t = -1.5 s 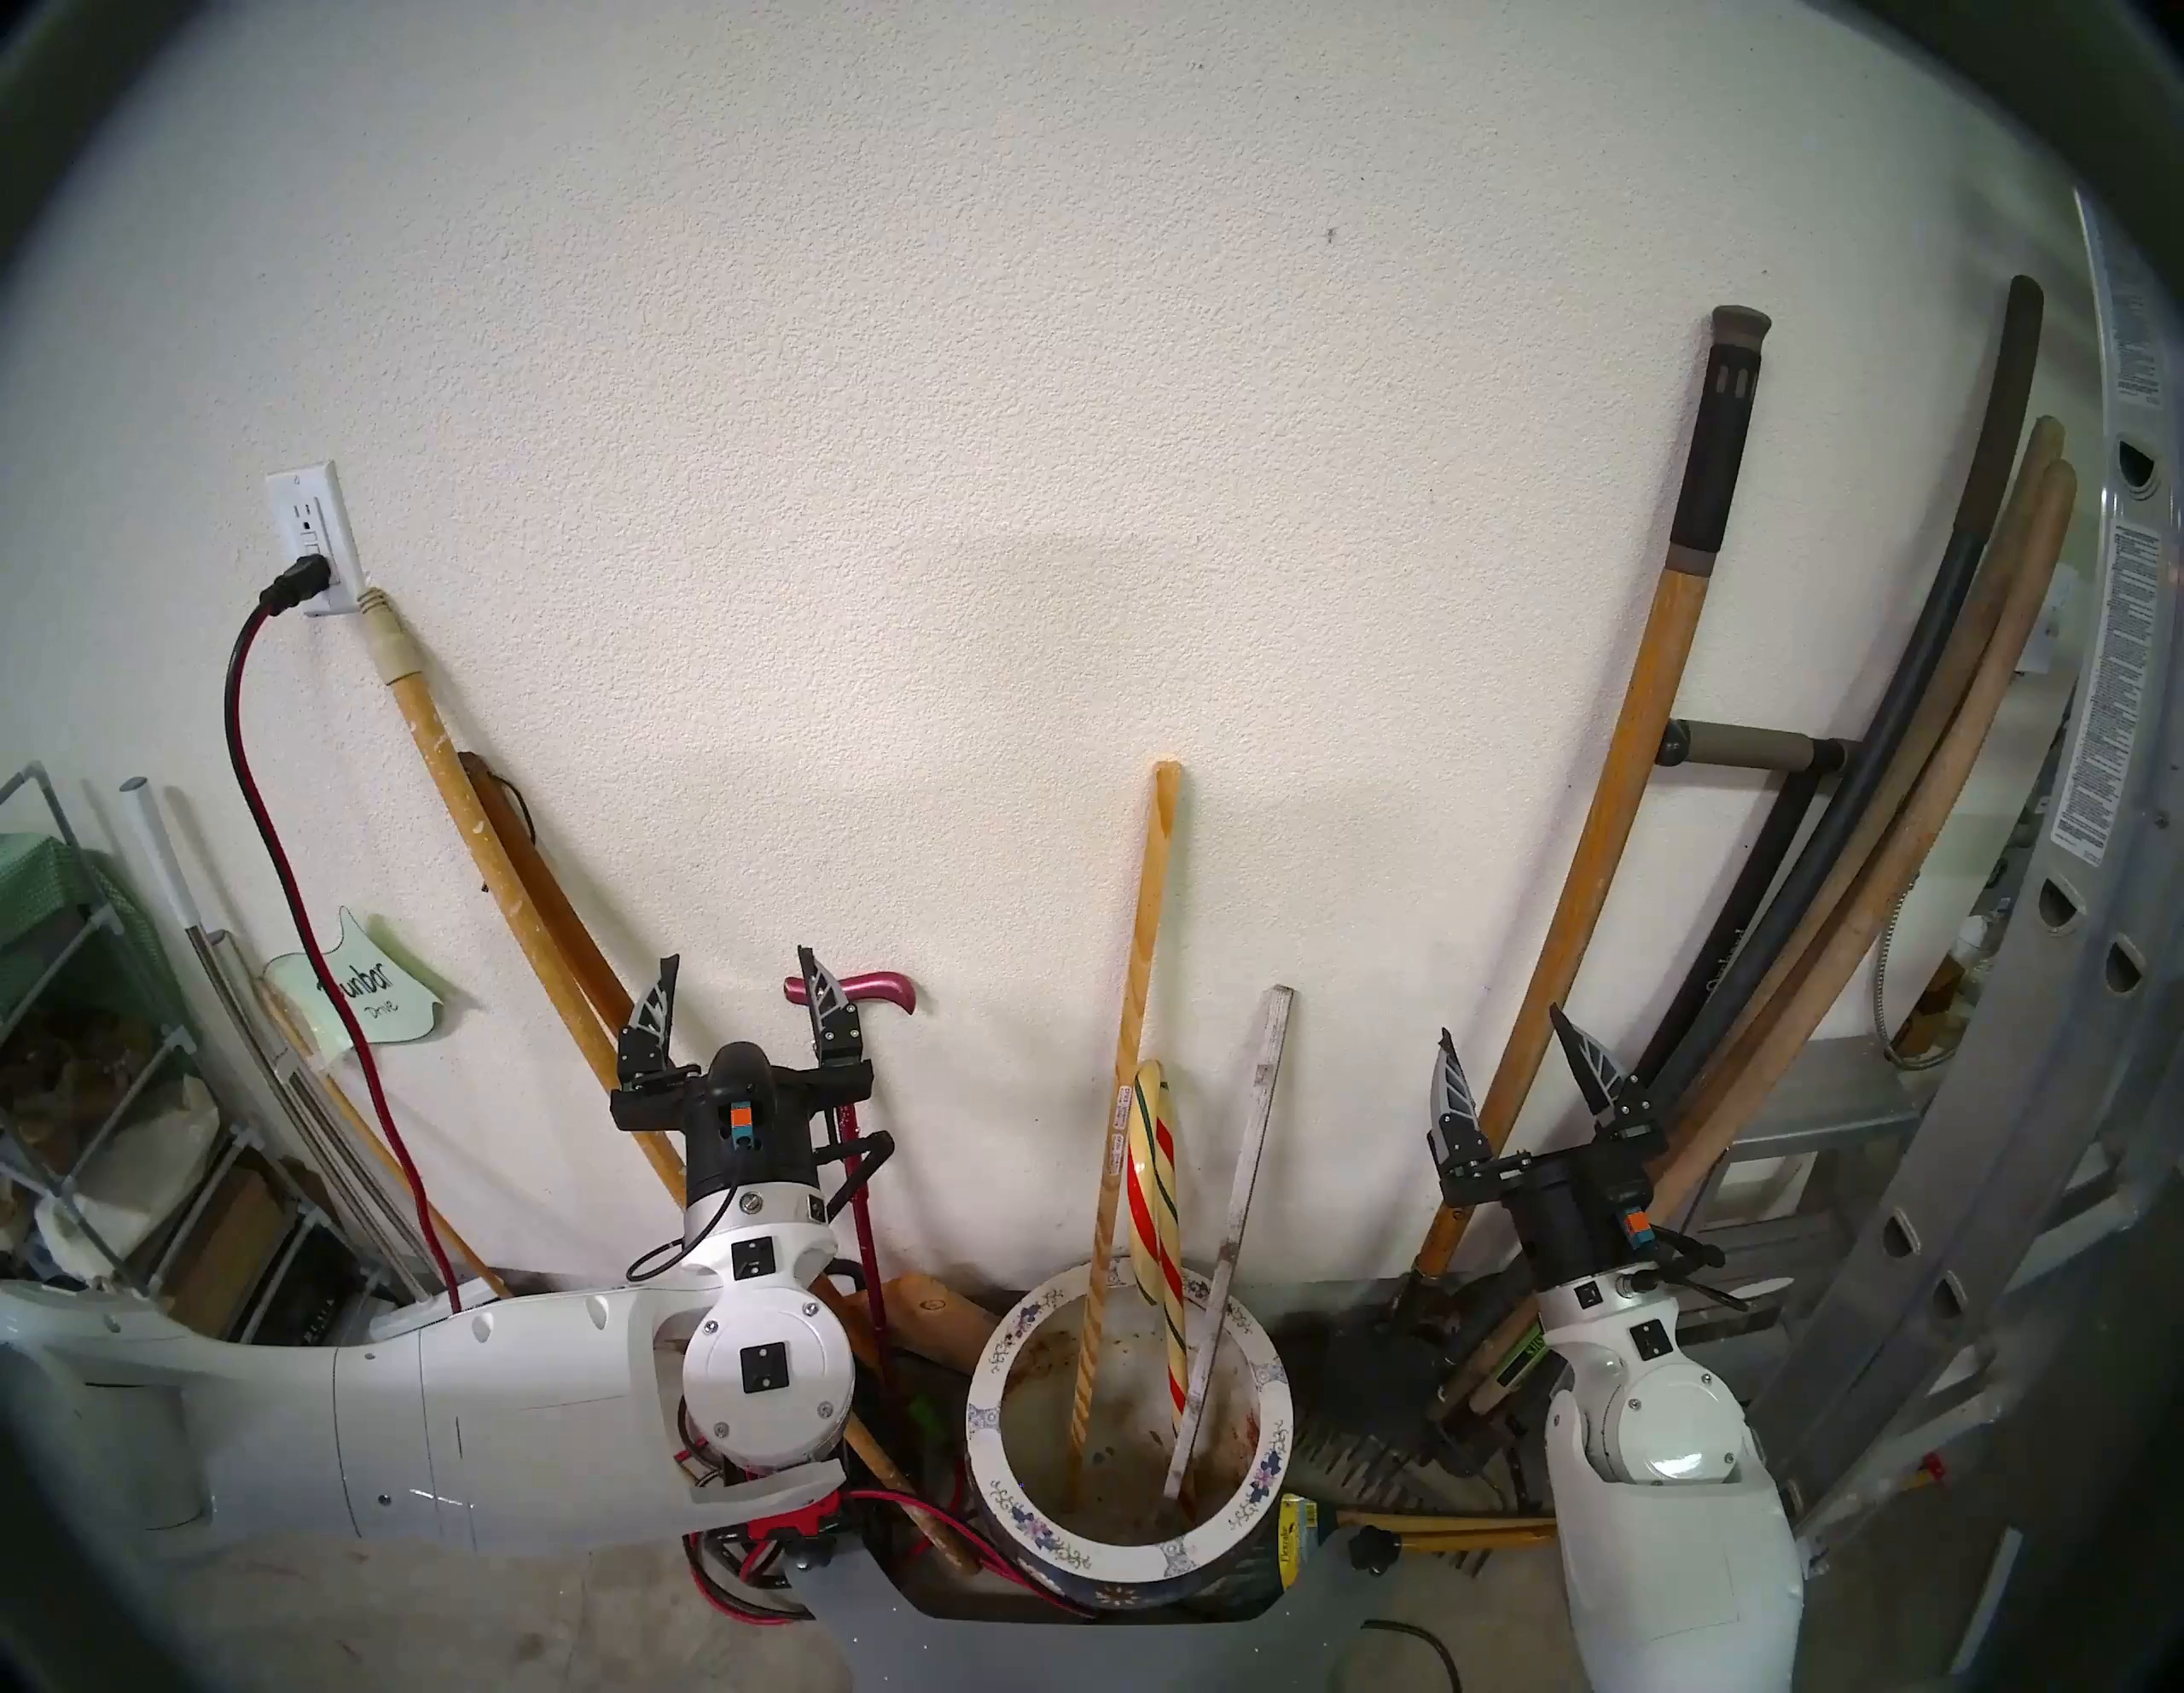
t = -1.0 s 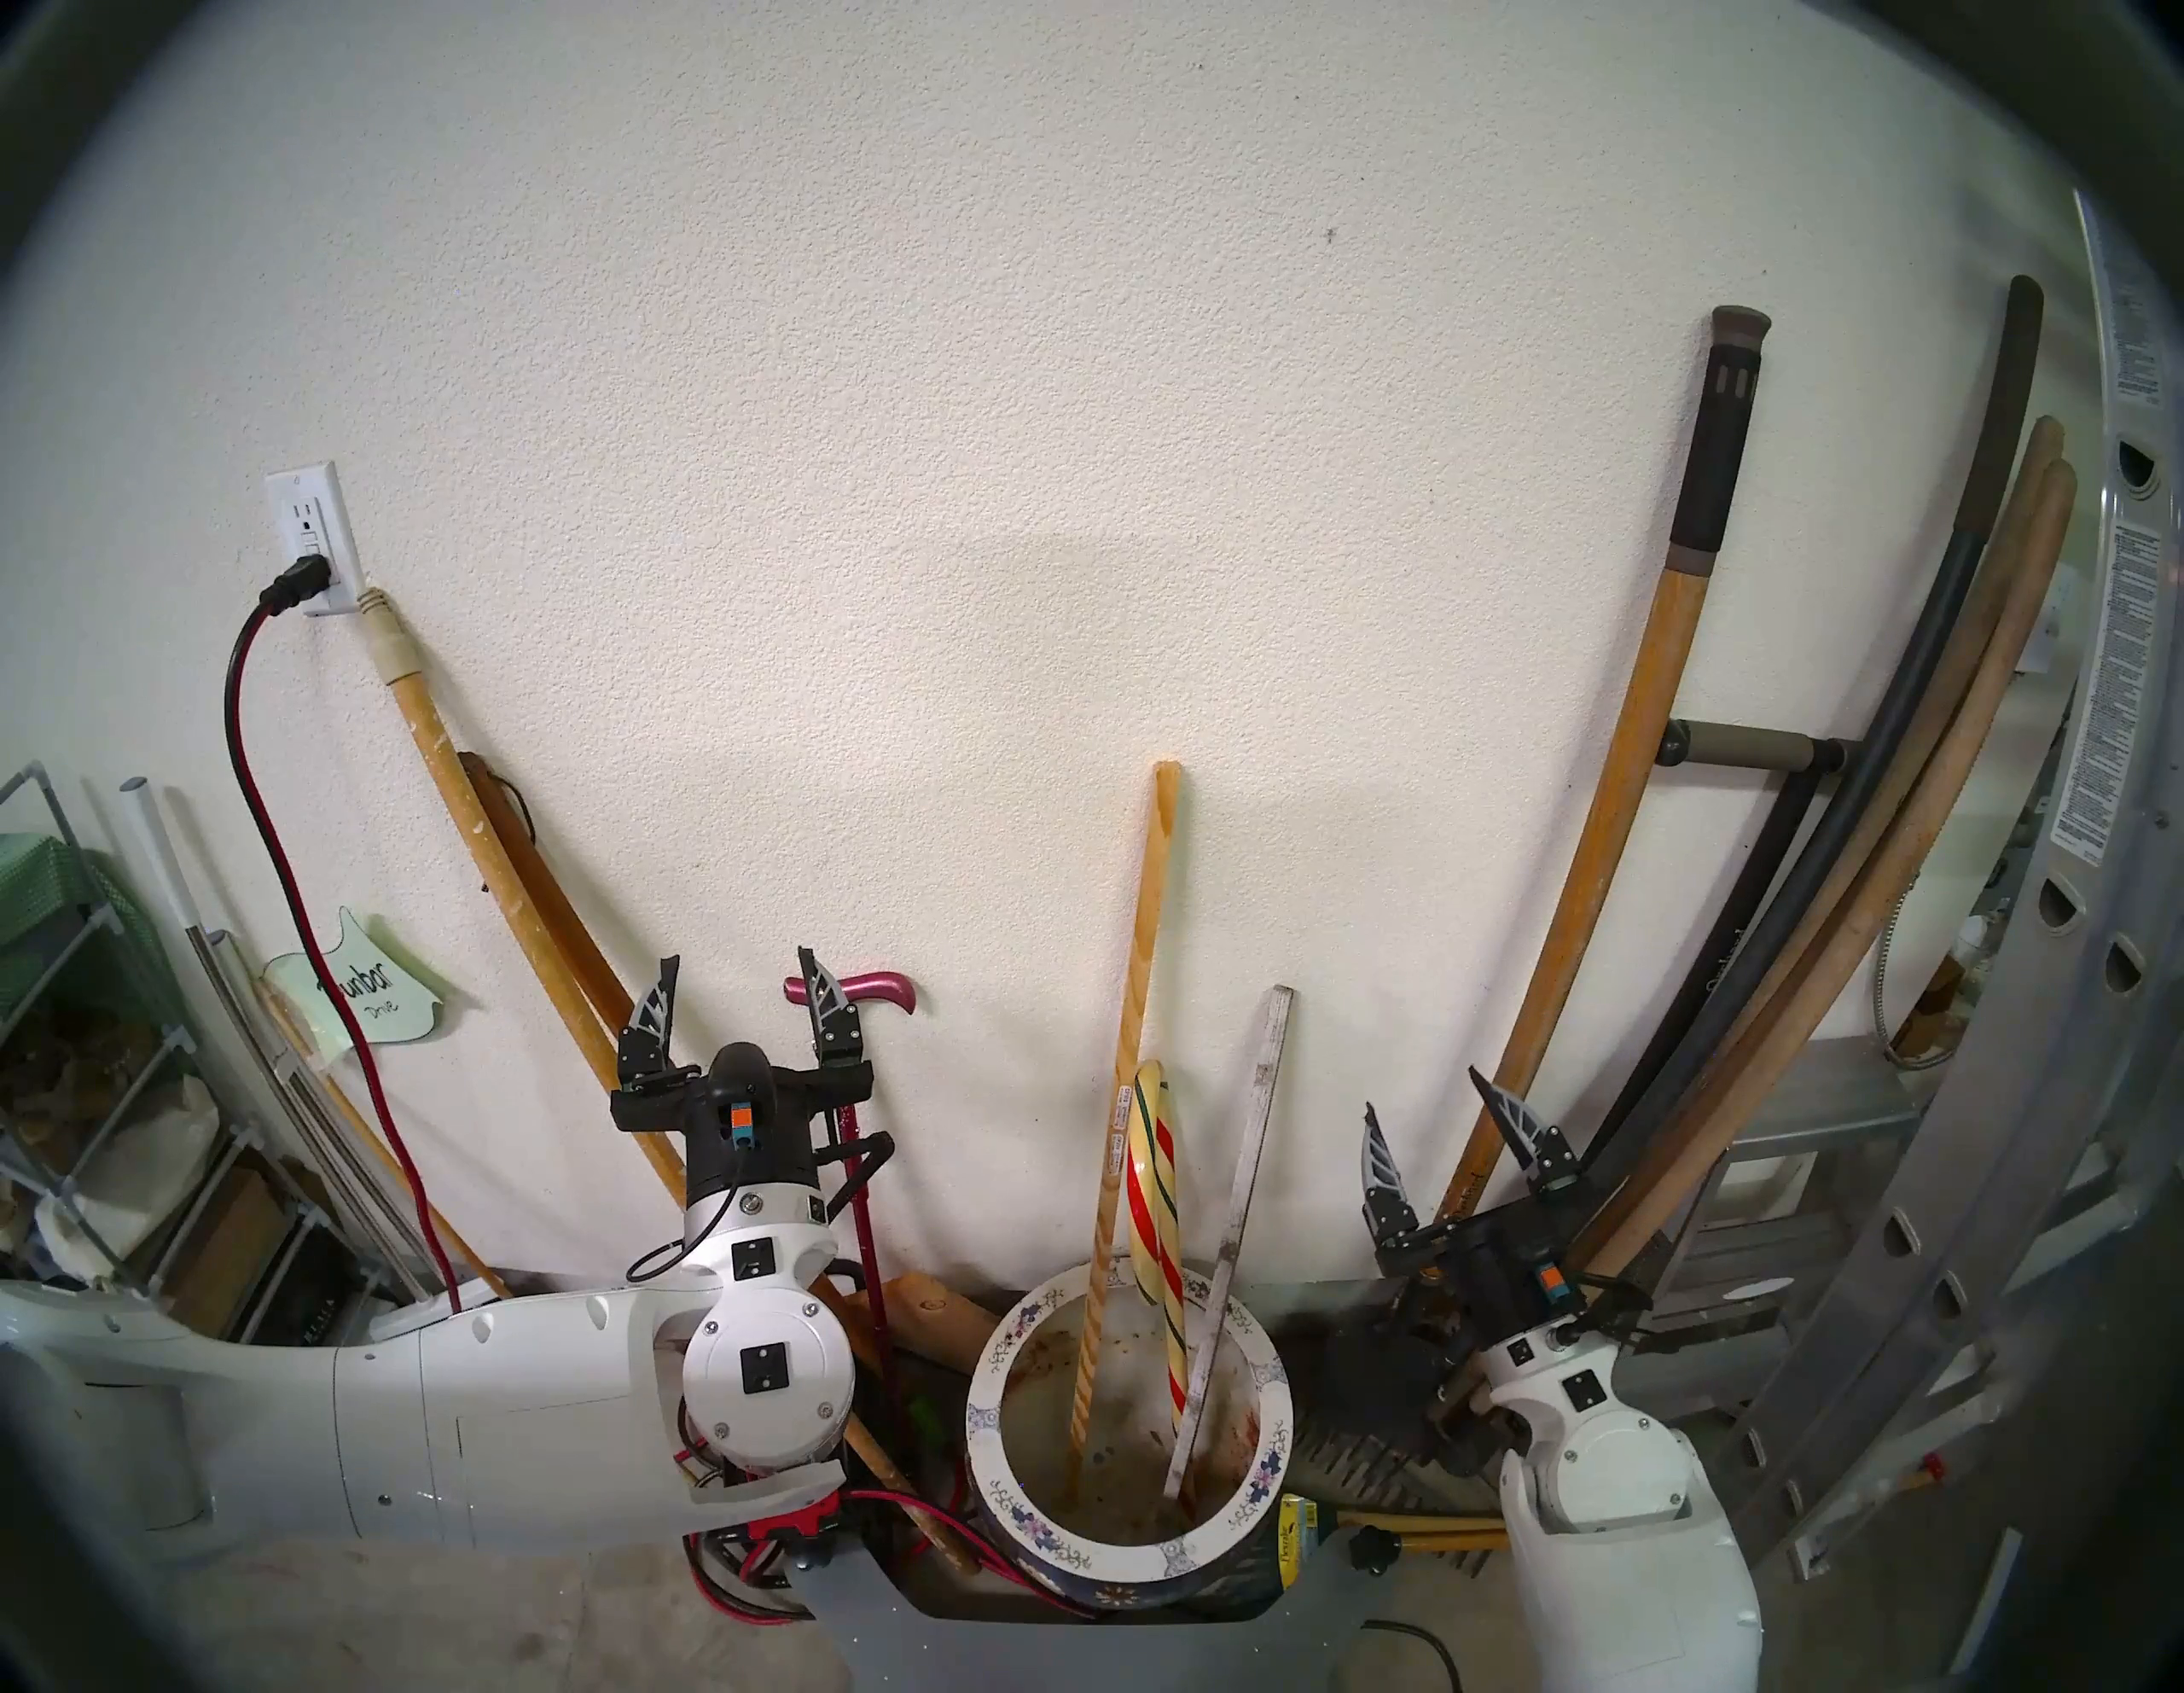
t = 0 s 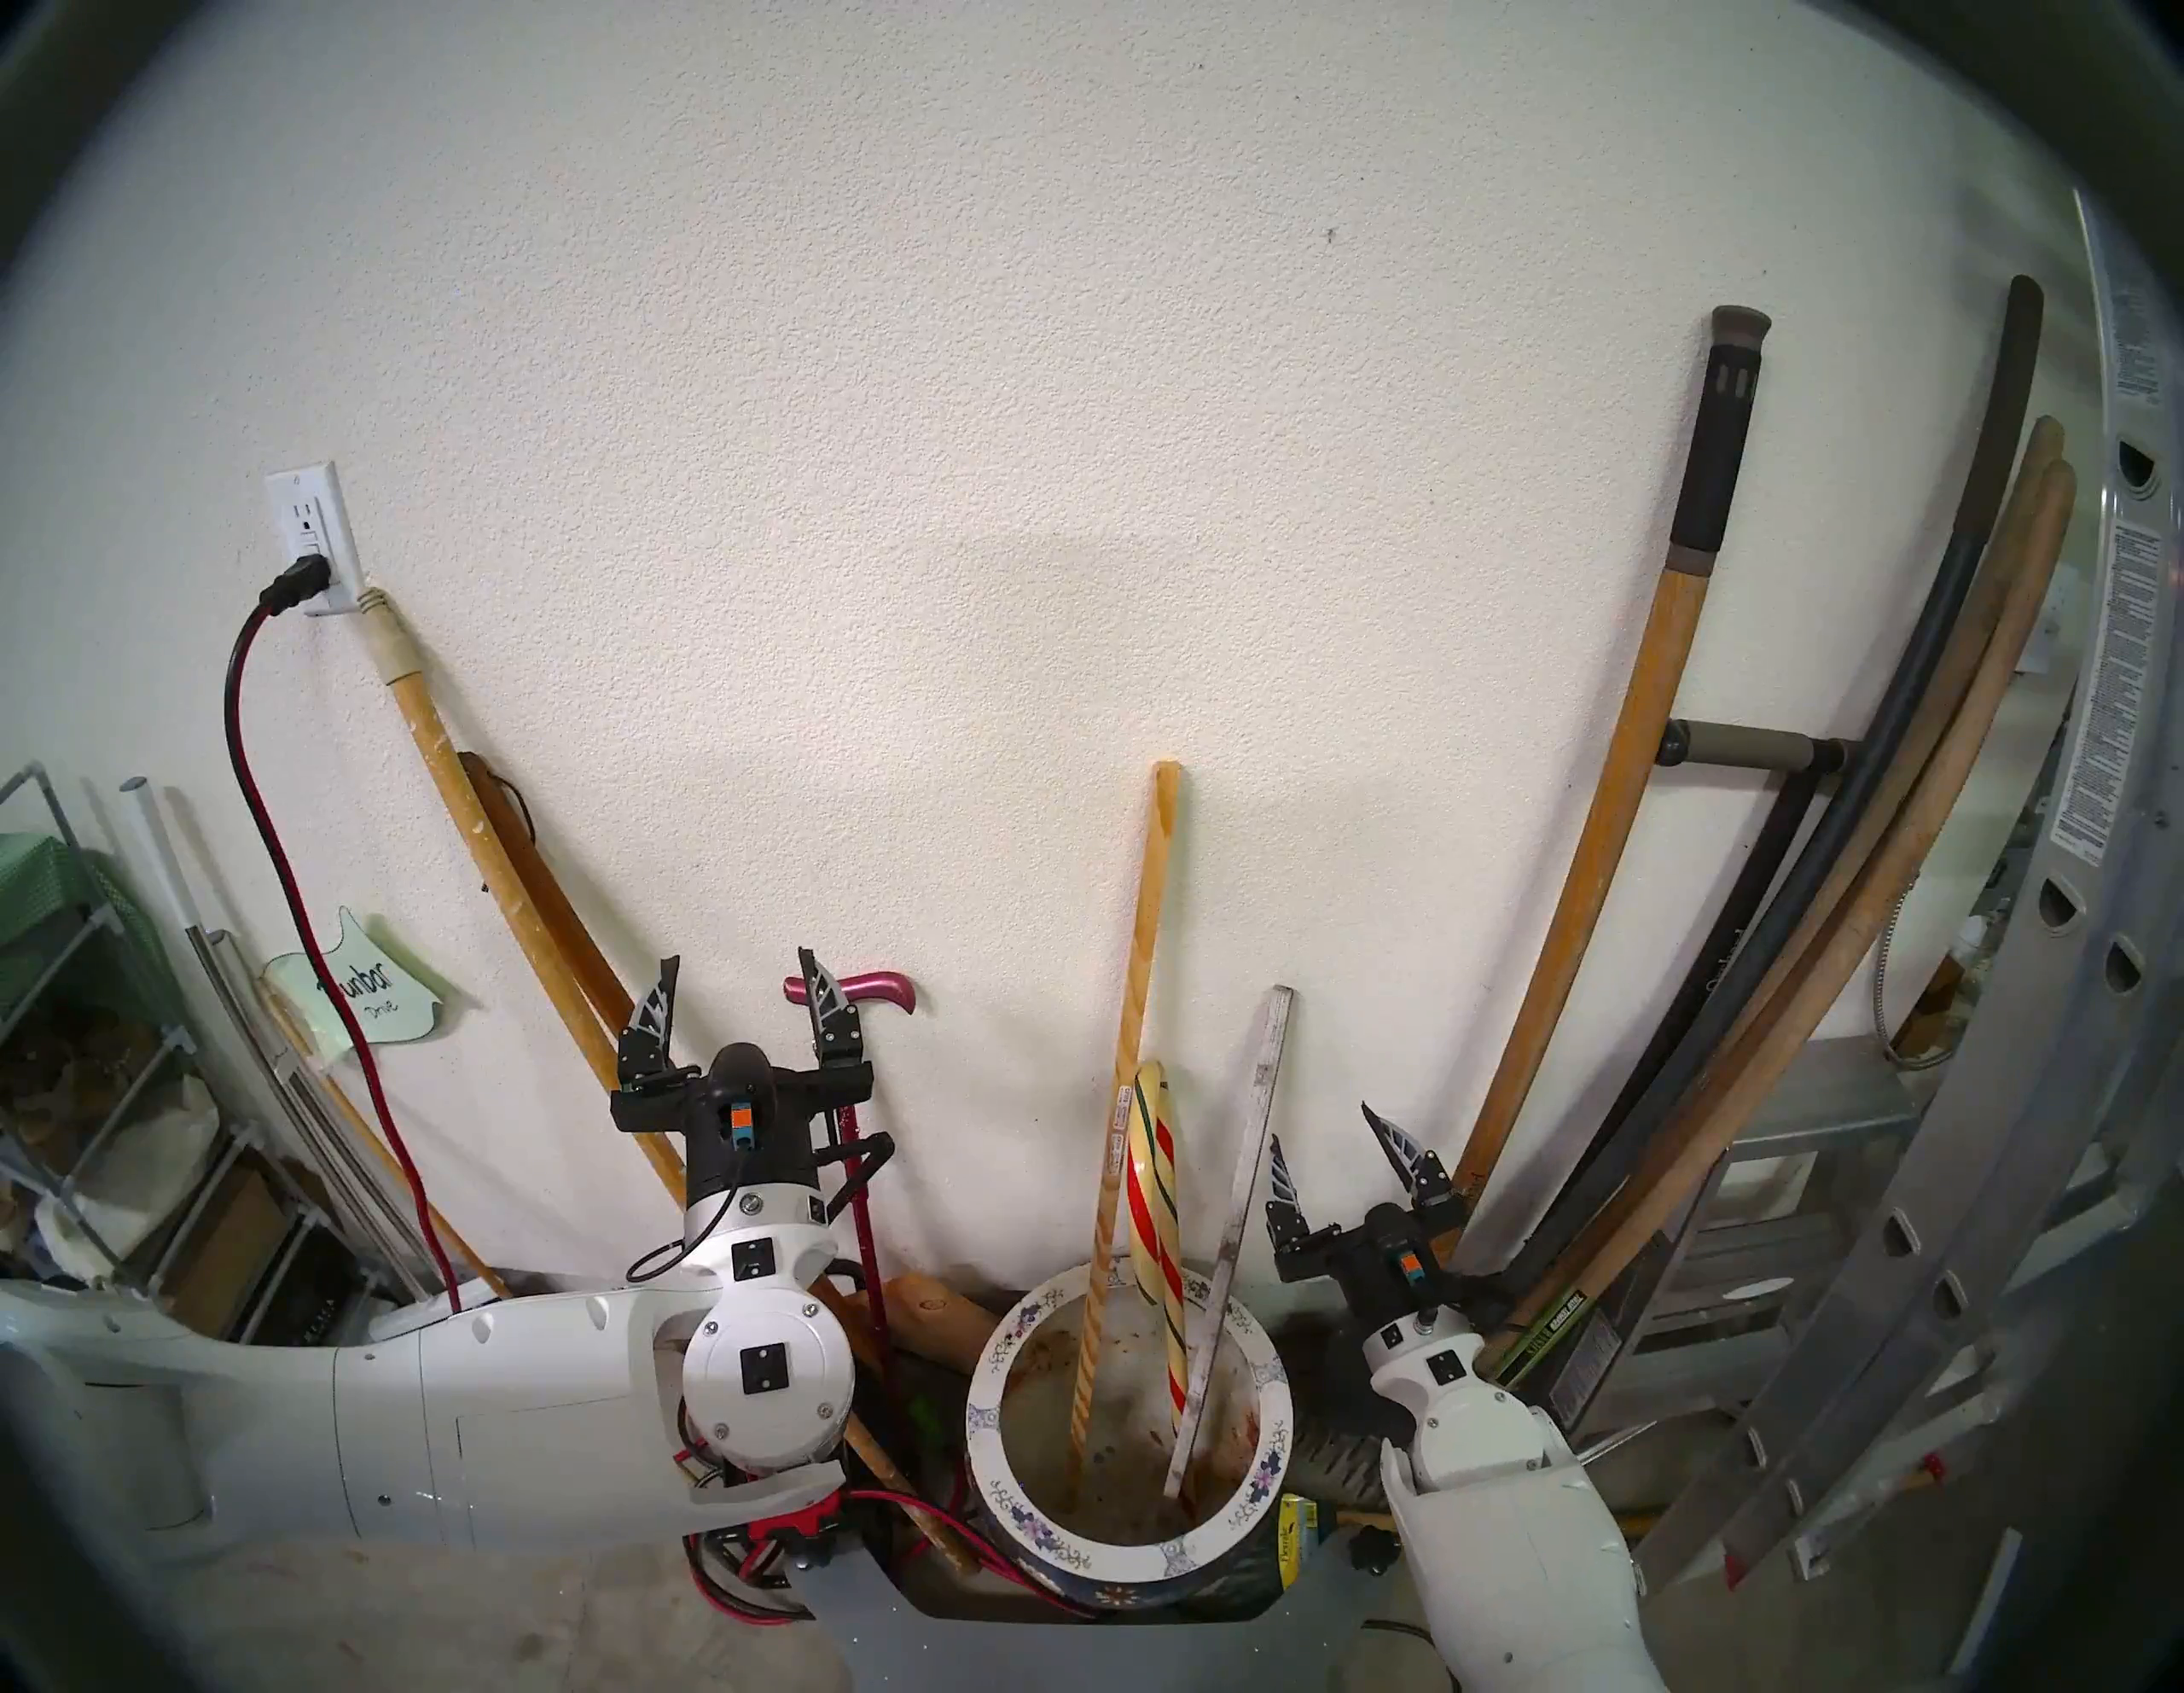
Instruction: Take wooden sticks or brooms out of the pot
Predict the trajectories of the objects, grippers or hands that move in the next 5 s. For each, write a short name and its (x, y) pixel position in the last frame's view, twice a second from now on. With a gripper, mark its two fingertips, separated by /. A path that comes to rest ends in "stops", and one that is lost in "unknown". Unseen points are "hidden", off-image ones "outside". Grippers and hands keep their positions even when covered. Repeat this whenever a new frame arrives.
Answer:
white stick: (1232, 1242) (1232, 1242) (1232, 1242) (1233, 1242) (1234, 1242) (1238, 1242) (1249, 1239) (1266, 1208) (1290, 1116) (1351, 1024) (1442, 990)
robot's right gripper: (1361, 1110)/(1272, 1138) (1337, 1100)/(1253, 1125) (1319, 1079)/(1239, 1102) (1308, 1051)/(1230, 1071) (1308, 1038)/(1231, 1061) (1307, 1036)/(1250, 1053) (1292, 1041)/(1276, 1046) (1301, 1005)/(1284, 1010) (1348, 885)/(1334, 888) (1434, 781)/(1419, 784) (1539, 692)/(1523, 695)

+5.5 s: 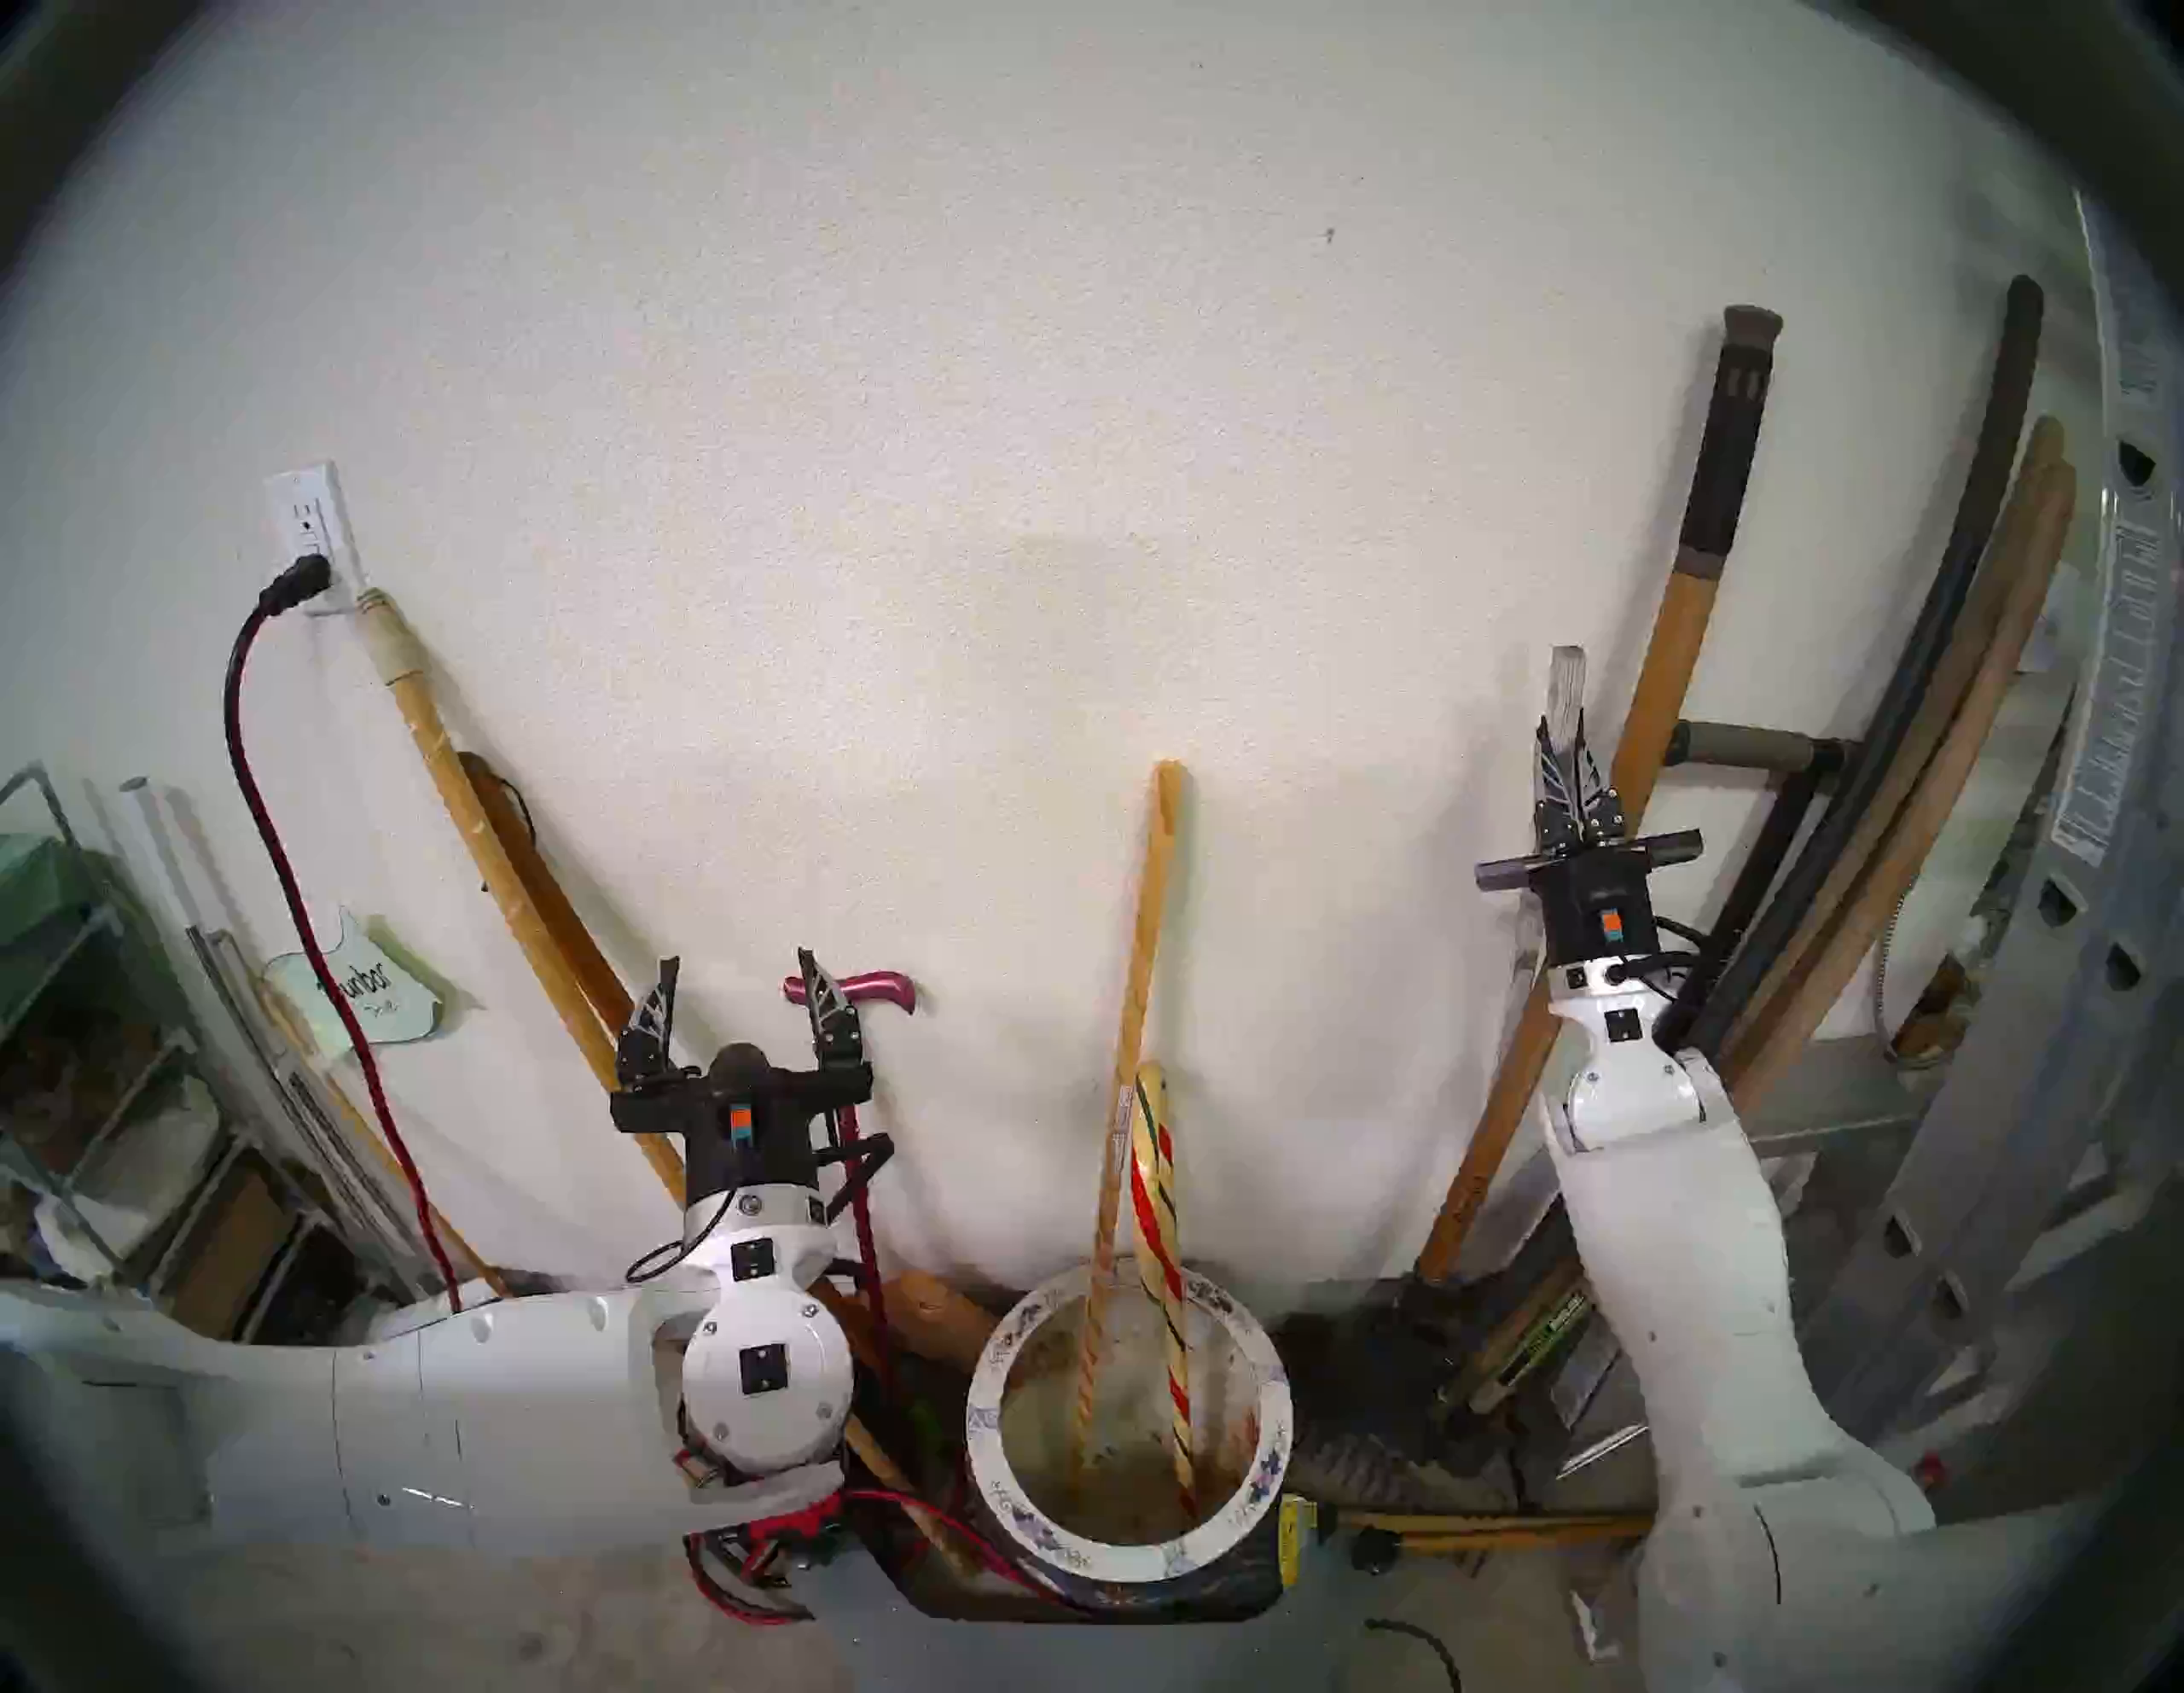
white stick: (1532, 956) (1471, 1021) (1460, 1123) (1439, 1190) (1415, 1228) (1397, 1239) (1386, 1236) (1376, 1233) stops
robot's right gripper: (1565, 718)/(1552, 721) (1531, 781)/(1518, 783) (1515, 844)/(1503, 845) (1487, 936)/(1476, 937) (1462, 984)/(1451, 985) (1434, 1008)/(1423, 1008) (1415, 1012)/(1404, 1013) (1398, 1010)/(1388, 1011) (1403, 1004)/(1393, 1005) (1402, 999)/(1392, 1001) (1450, 993)/(1364, 1004)

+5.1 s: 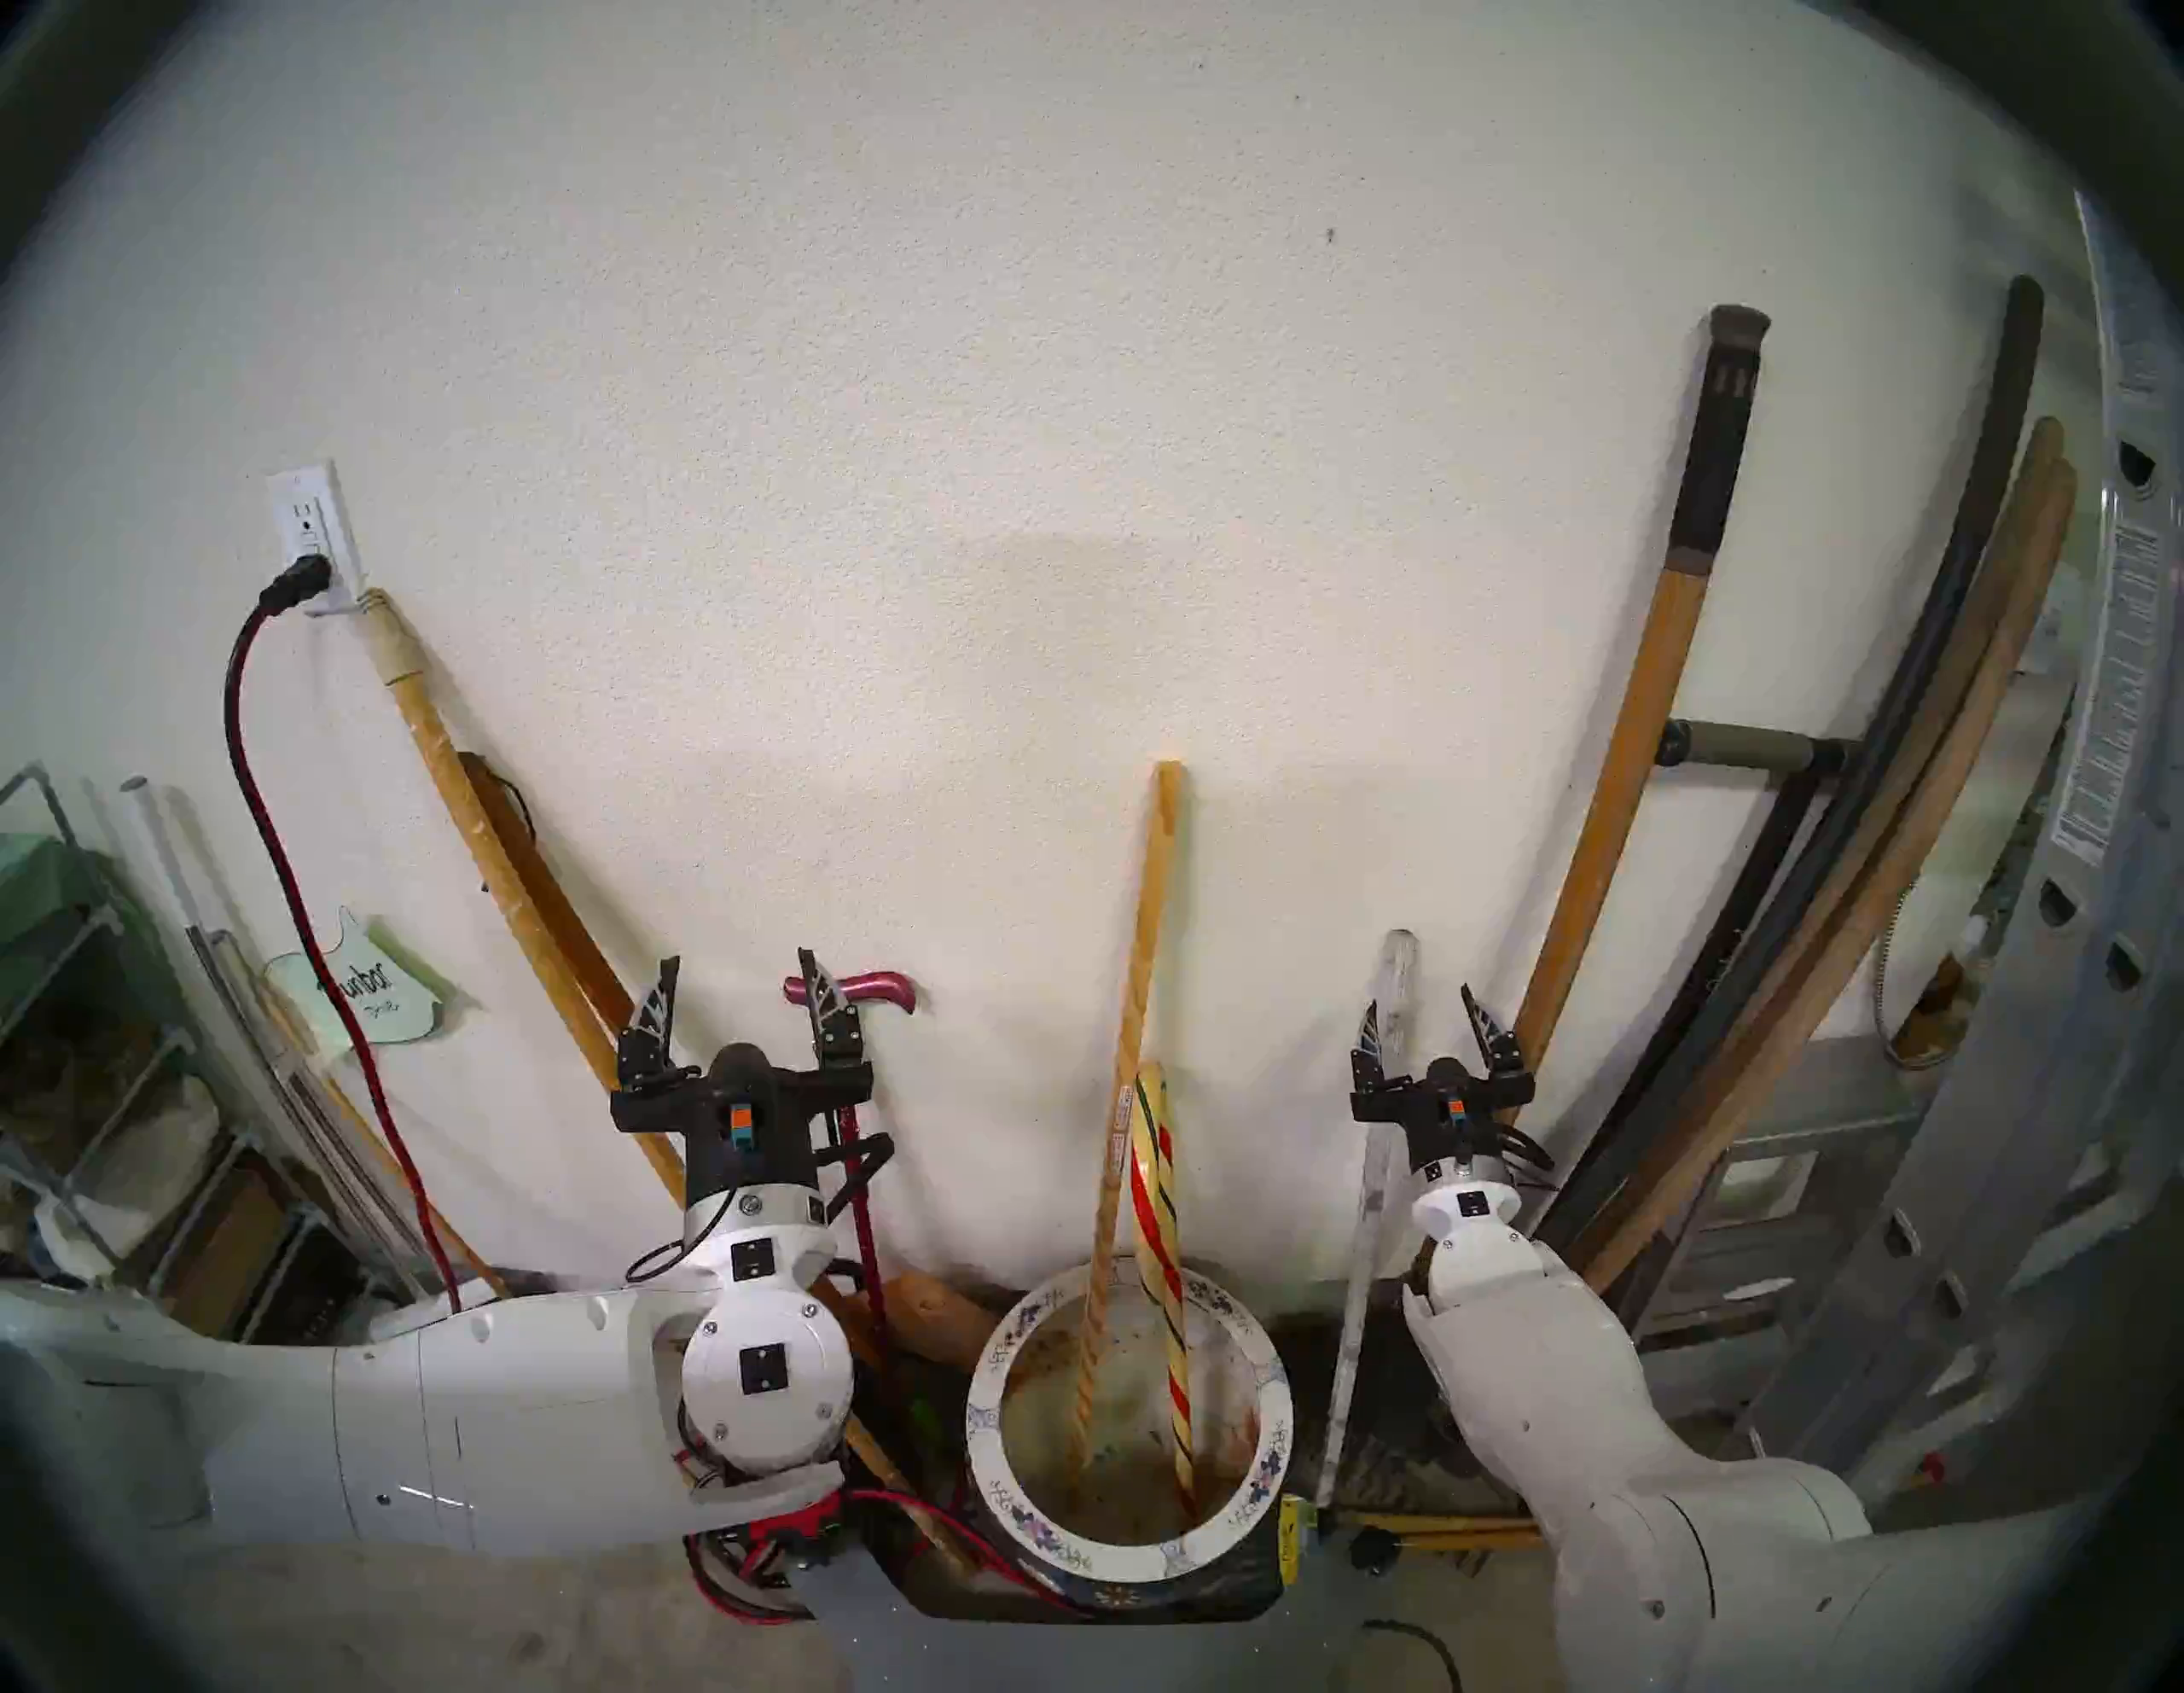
robot's right gripper: (1456, 992)/(1370, 1003) (1479, 1017)/(1391, 1032) (1503, 1042)/(1412, 1059) (1512, 1062)/(1419, 1080) (1518, 1070)/(1426, 1088) (1516, 1072)/(1424, 1090) (1459, 1059)/(1370, 1088) (1350, 1108)/(1264, 1156) (1258, 1148)/(1172, 1199) (1204, 1169)/(1118, 1213) (1206, 1148)/(1116, 1183)

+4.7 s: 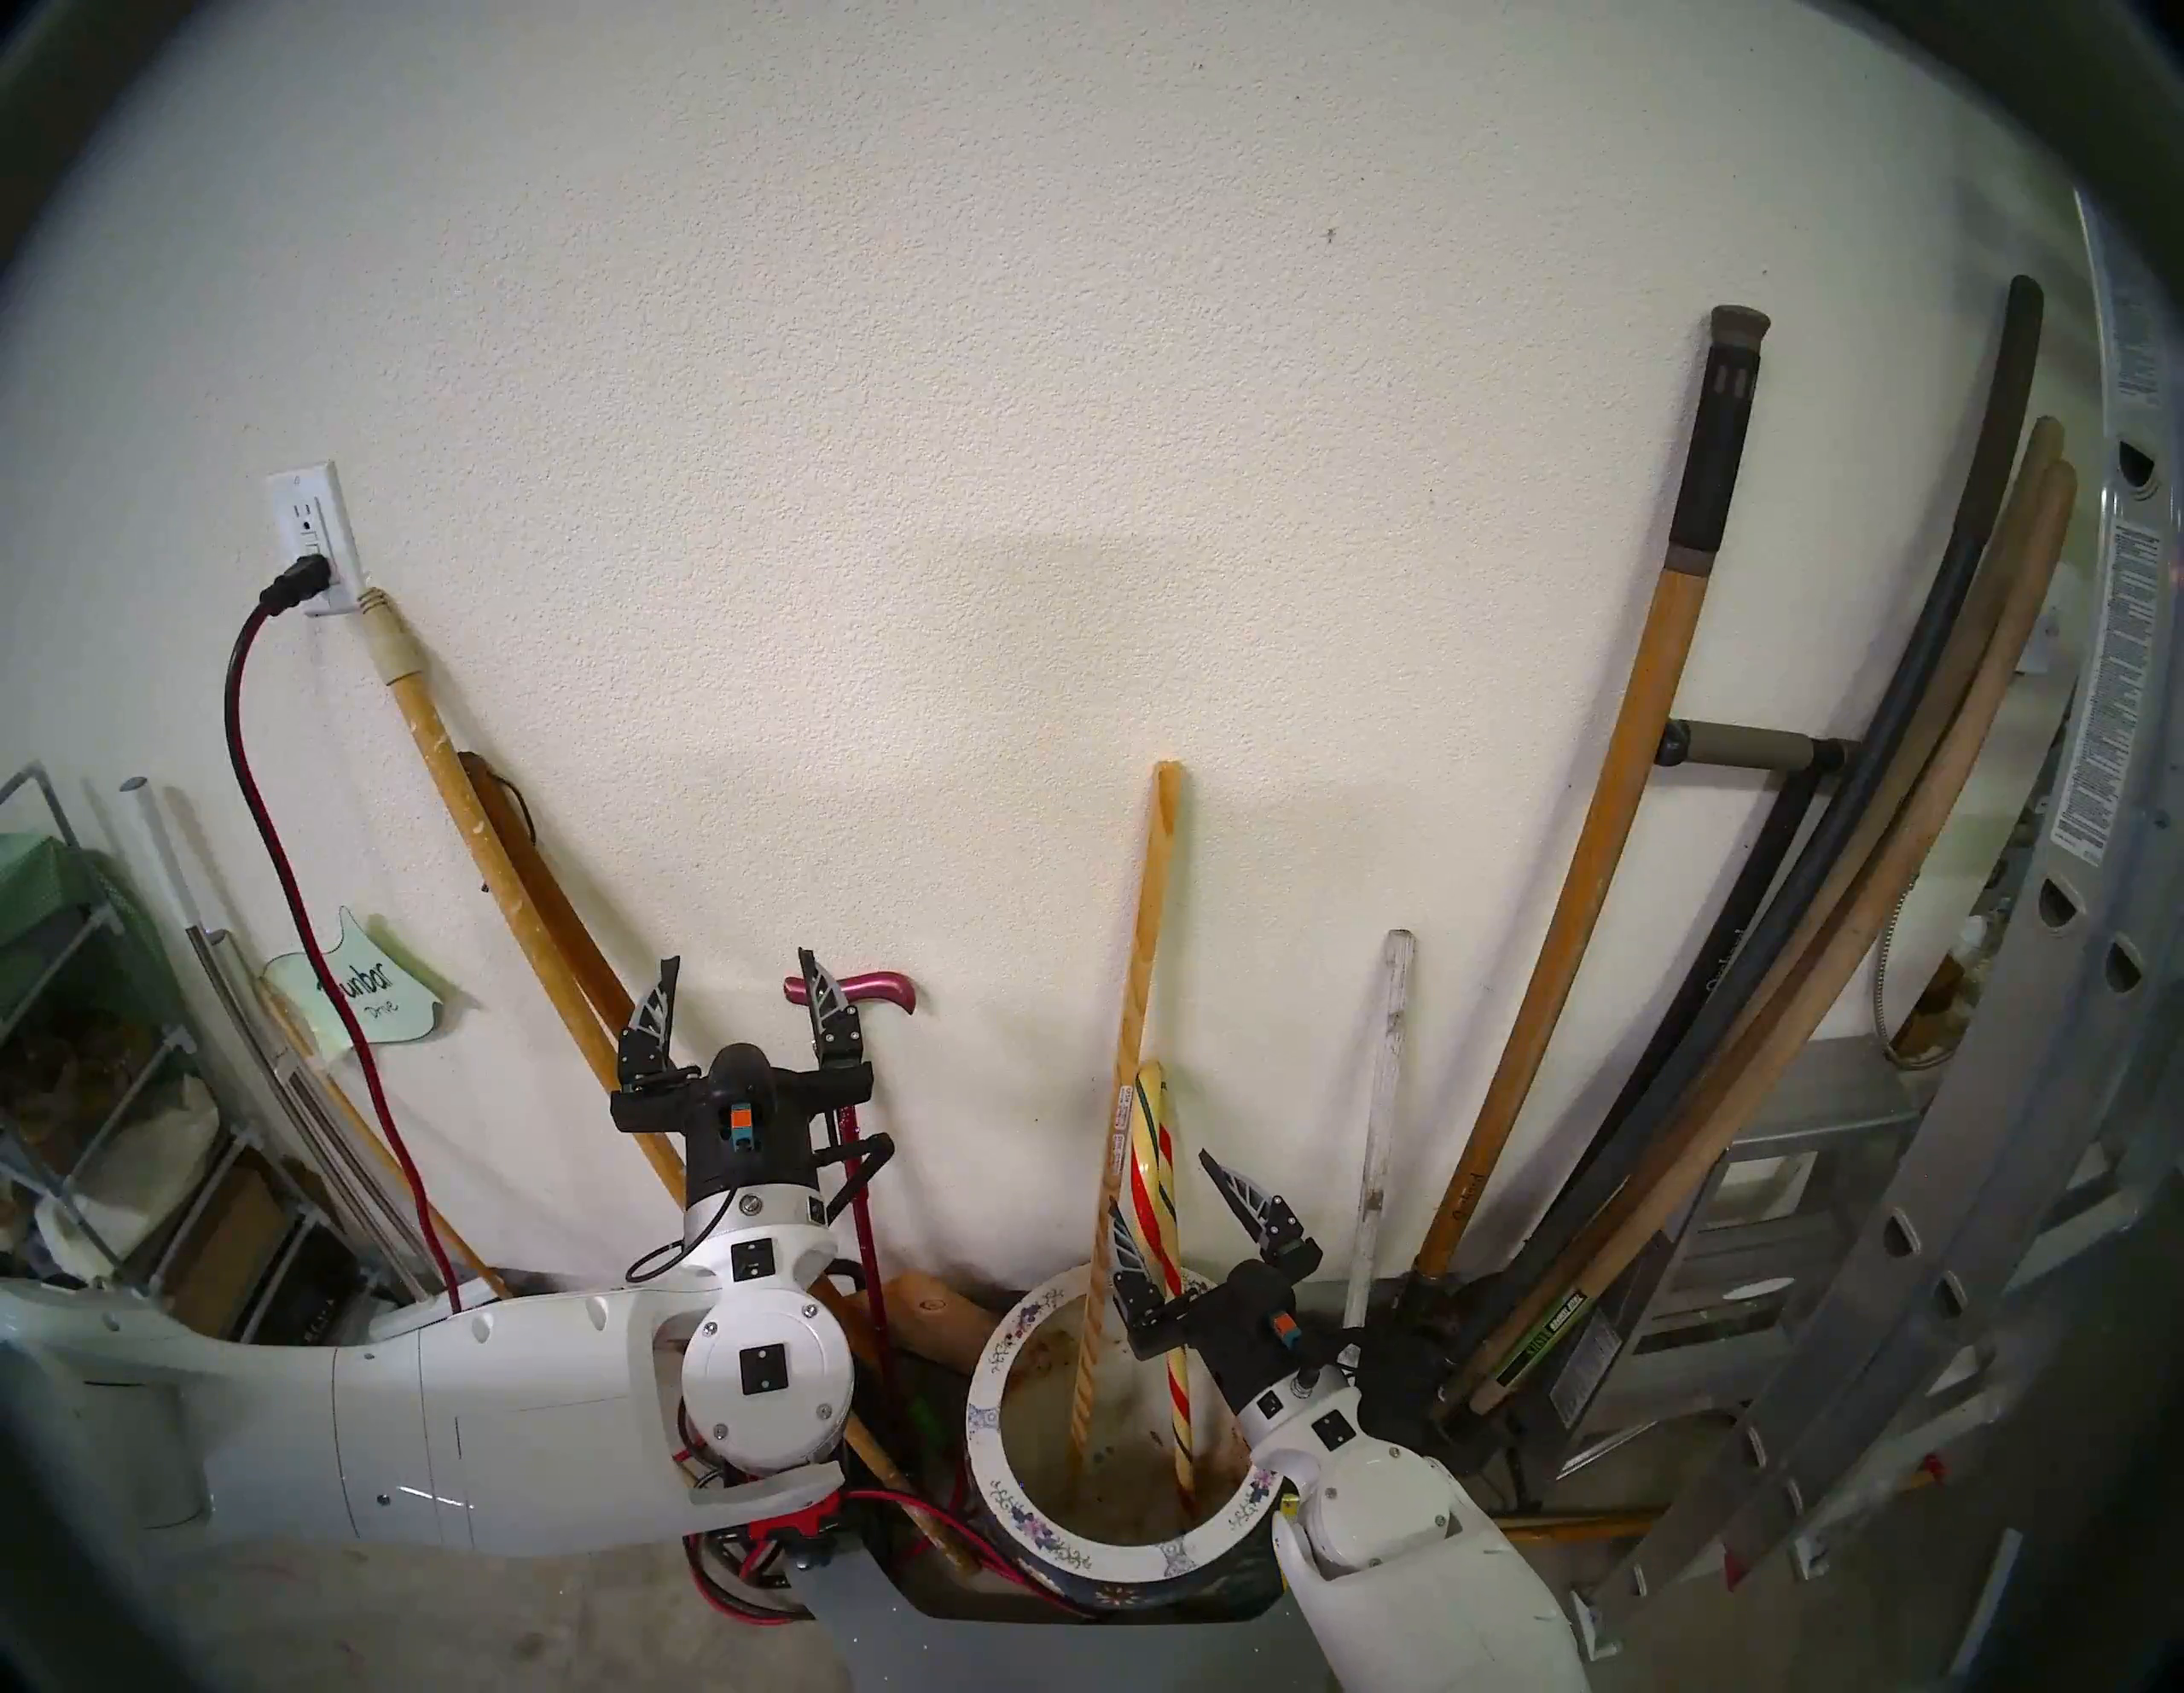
striped candy cane: (1164, 1253) (1164, 1253) (1164, 1253) (1164, 1253) (1164, 1253) (1167, 1253) (1176, 1253) (1190, 1215) (1215, 1121) (1239, 1027) (1263, 927)
robot's right gripper: (1199, 1159)/(1111, 1199) (1205, 1147)/(1116, 1180) (1206, 1149)/(1119, 1180) (1201, 1155)/(1116, 1187) (1190, 1155)/(1106, 1186) (1196, 1146)/(1112, 1174) (1162, 1156)/(1143, 1163) (1204, 1119)/(1187, 1126) (1268, 1026)/(1250, 1032) (1349, 911)/(1330, 915) (1411, 806)/(1390, 809)

